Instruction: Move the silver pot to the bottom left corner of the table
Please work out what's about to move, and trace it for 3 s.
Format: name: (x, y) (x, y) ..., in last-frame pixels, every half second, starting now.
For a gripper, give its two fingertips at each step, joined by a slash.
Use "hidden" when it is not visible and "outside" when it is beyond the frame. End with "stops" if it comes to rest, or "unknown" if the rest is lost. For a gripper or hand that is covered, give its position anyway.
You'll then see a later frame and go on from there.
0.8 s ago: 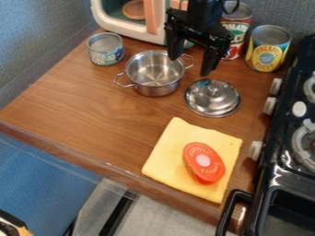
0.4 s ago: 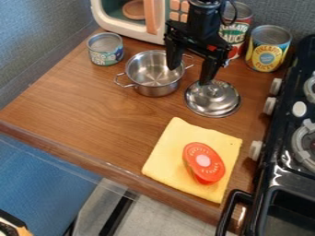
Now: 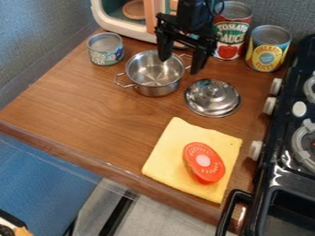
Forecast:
silver pot: (155, 73) (153, 73) (152, 73) (150, 72) (135, 64) (95, 72) (63, 86)
black robot gripper: (163, 62)/(193, 74) (165, 72)/(187, 81) (167, 82)/(180, 88) (168, 88)/(173, 91) (155, 76)/(161, 79) (118, 82)/(123, 85) (86, 94)/(92, 97)

